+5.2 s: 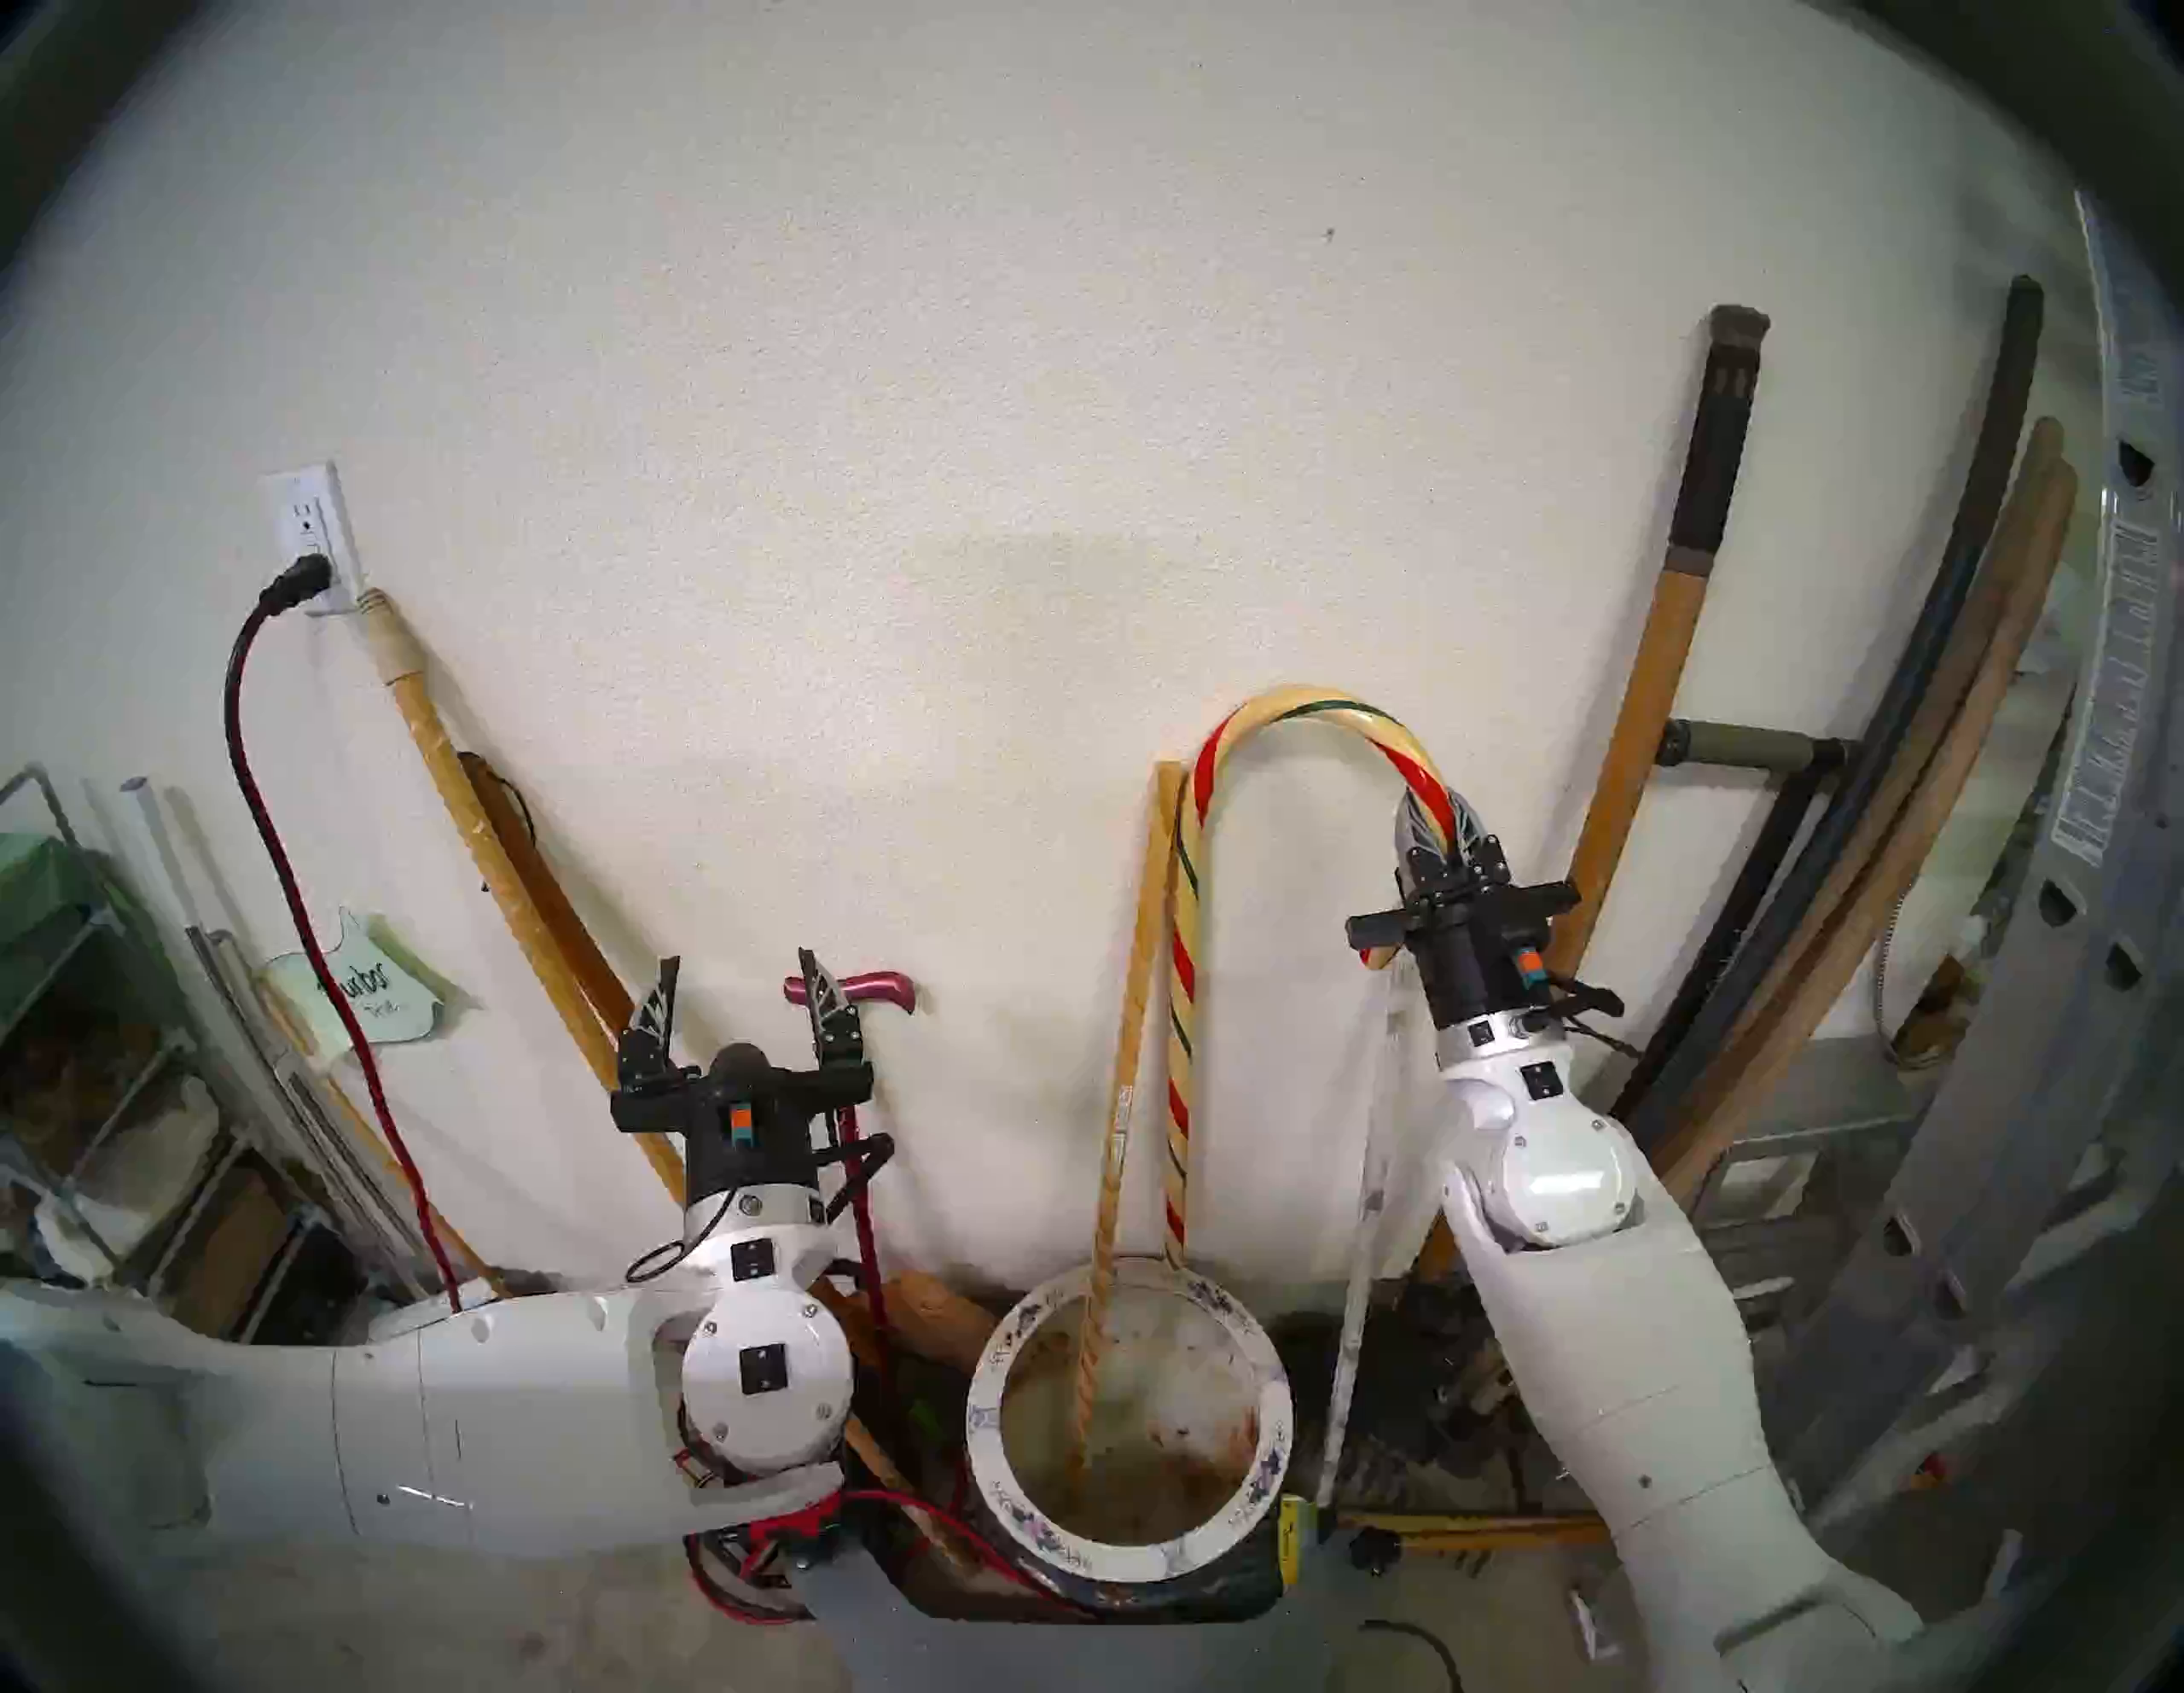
striped candy cane: (1270, 894) (1324, 898) (1342, 923) (1361, 949) (1375, 984) (1372, 1047) (1374, 1079) (1374, 1122) (1372, 1171) (1396, 1200) (1435, 1216)
robot's right gripper: (1429, 774)/(1409, 777) (1475, 767)/(1454, 770) (1507, 790)/(1487, 795) (1517, 826)/(1497, 832) (1510, 865)/(1489, 872) (1471, 931)/(1452, 938) (1468, 955)/(1450, 961) (1455, 1004)/(1438, 1009) (1452, 1051)/(1437, 1056) (1470, 1079)/(1456, 1084) (1524, 1100)/(1510, 1102)

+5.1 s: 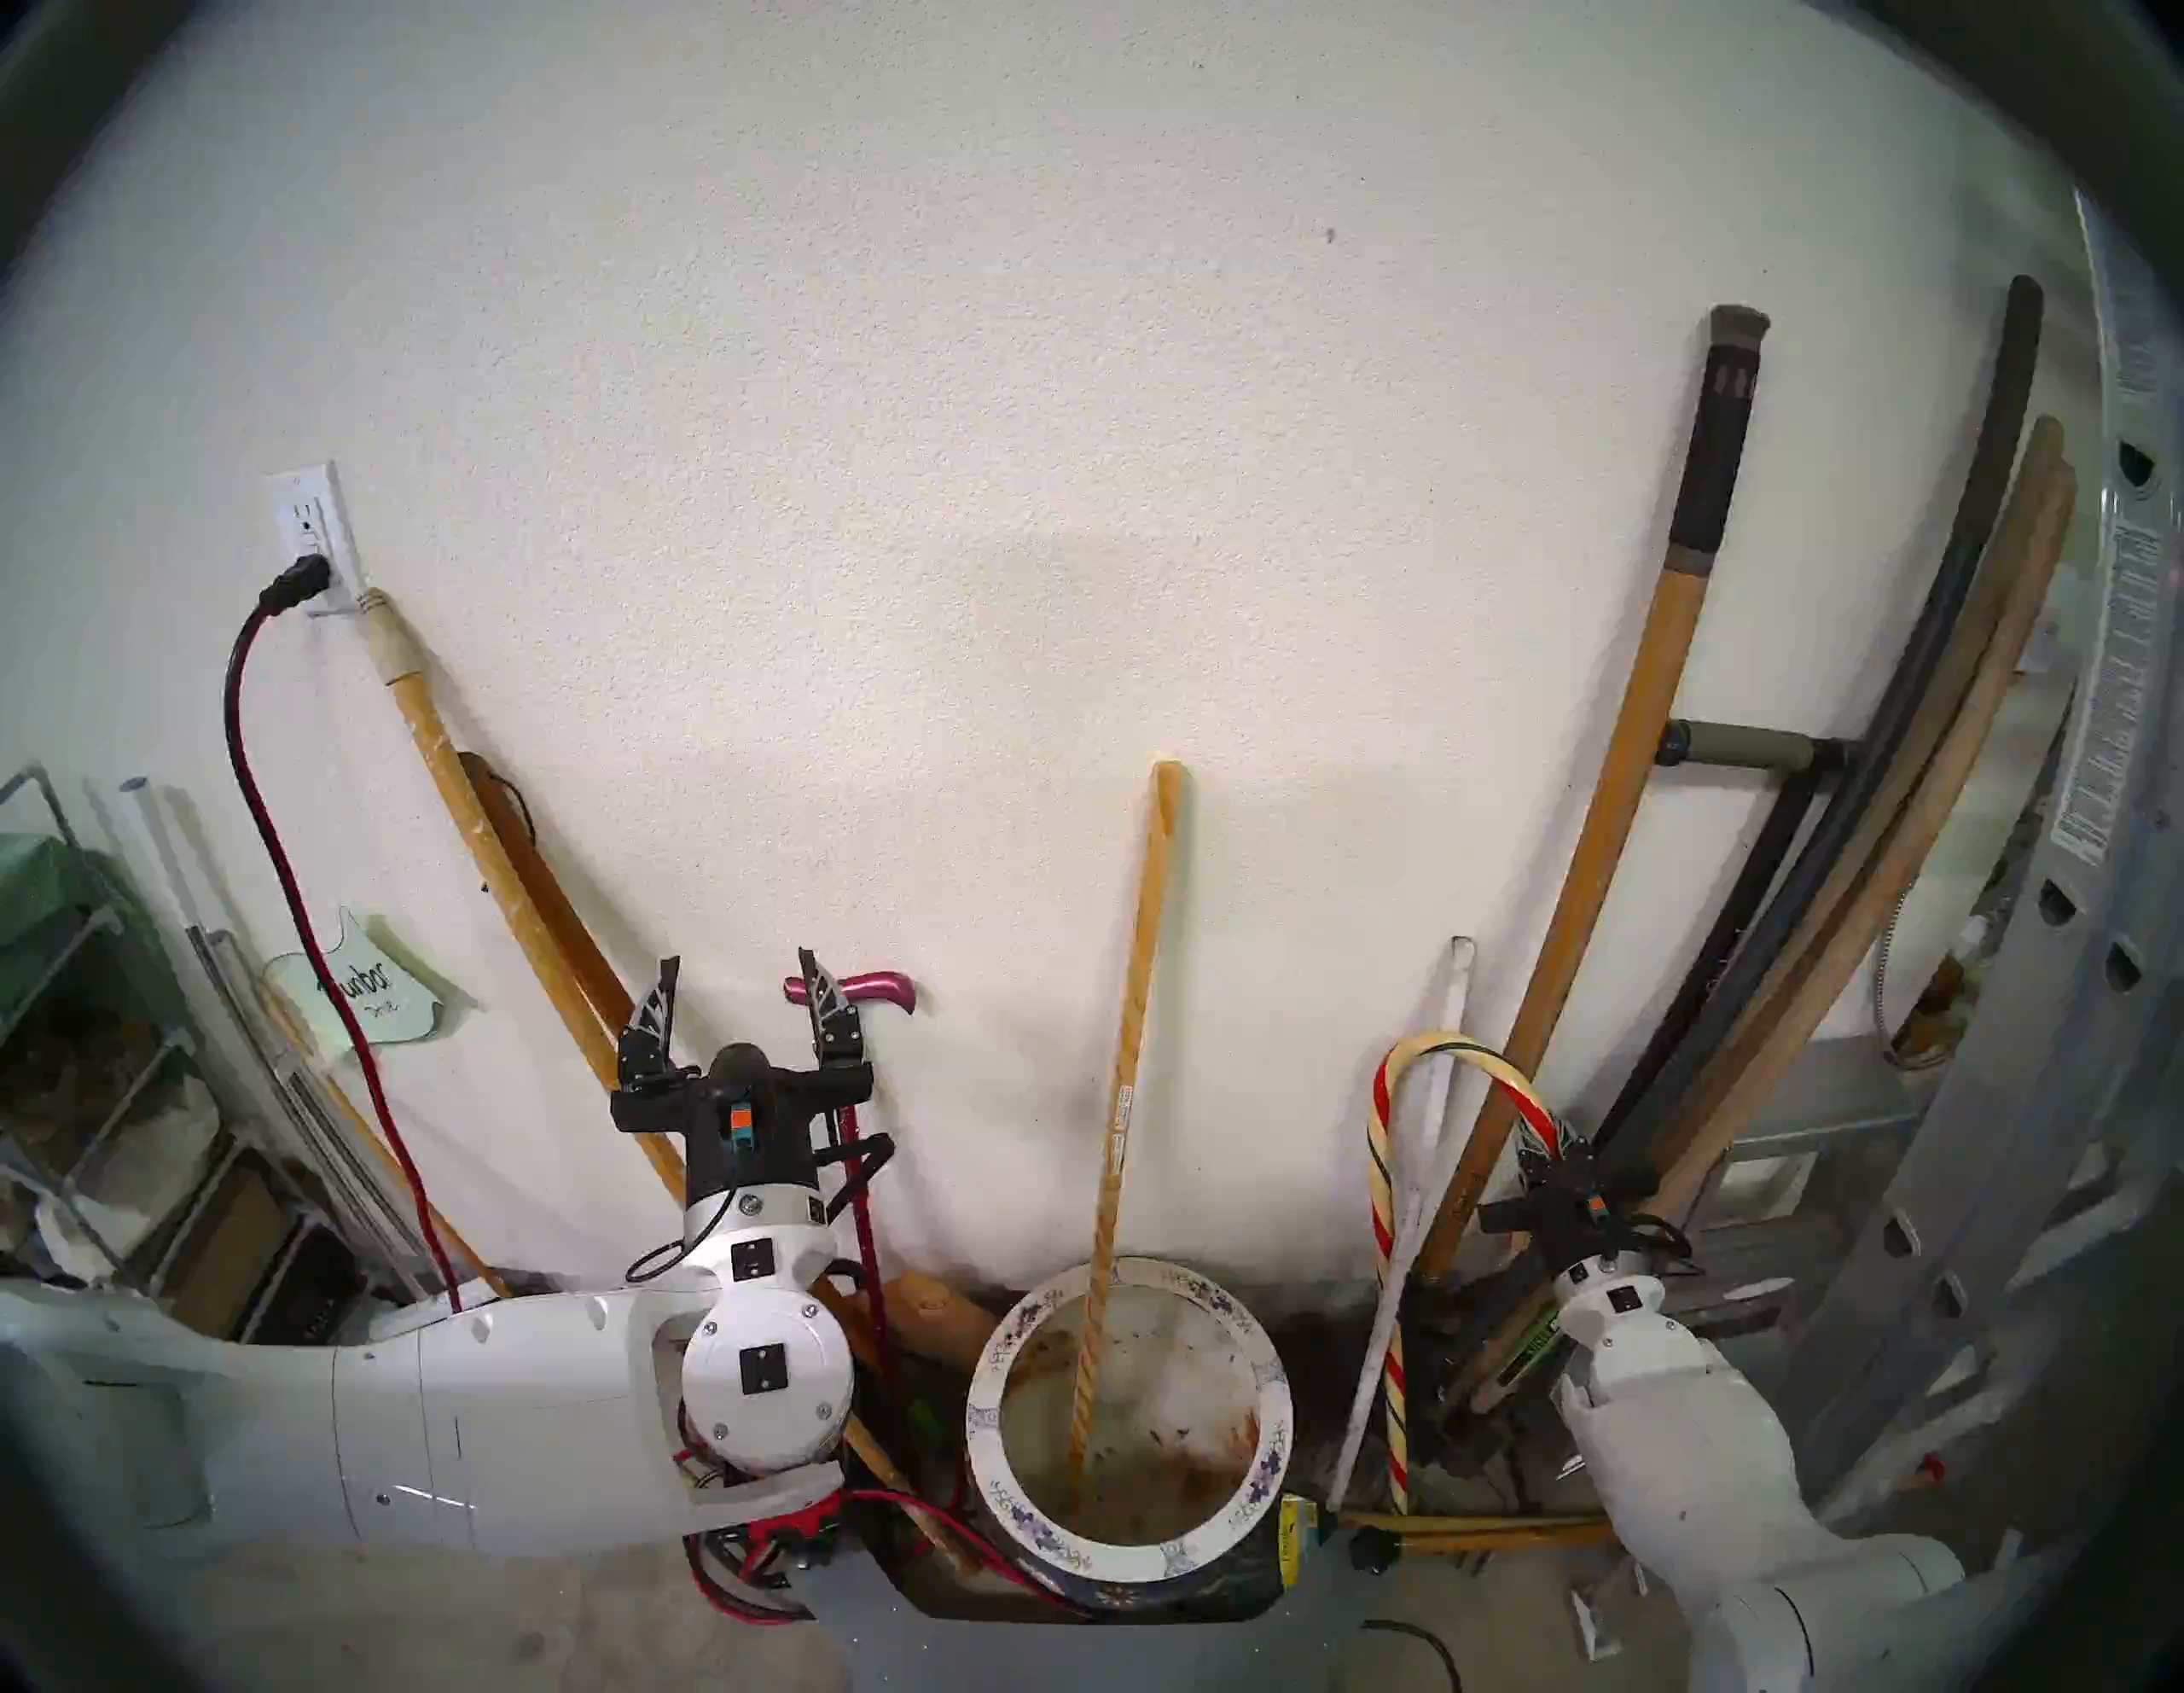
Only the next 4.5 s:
striped candy cane: (1443, 1219) (1434, 1221) (1422, 1222) (1333, 1244) (1246, 1300) (1242, 1352) stops
robot's left gripper: (675, 962)/(798, 951) (675, 962)/(798, 951) (675, 962)/(798, 951) (675, 962)/(798, 951) (675, 962)/(798, 951) (675, 962)/(798, 951) (675, 962)/(798, 951) (675, 962)/(798, 951) (755, 957)/(877, 957) (853, 983)/(964, 994)
robot's right gripper: (1529, 1100)/(1515, 1103) (1555, 1098)/(1490, 1113) (1544, 1085)/(1463, 1108) (1468, 1074)/(1389, 1110) (1451, 1094)/(1373, 1134) (1462, 1102)/(1384, 1142) (1447, 1103)/(1371, 1150) (1444, 1086)/(1363, 1132) stops

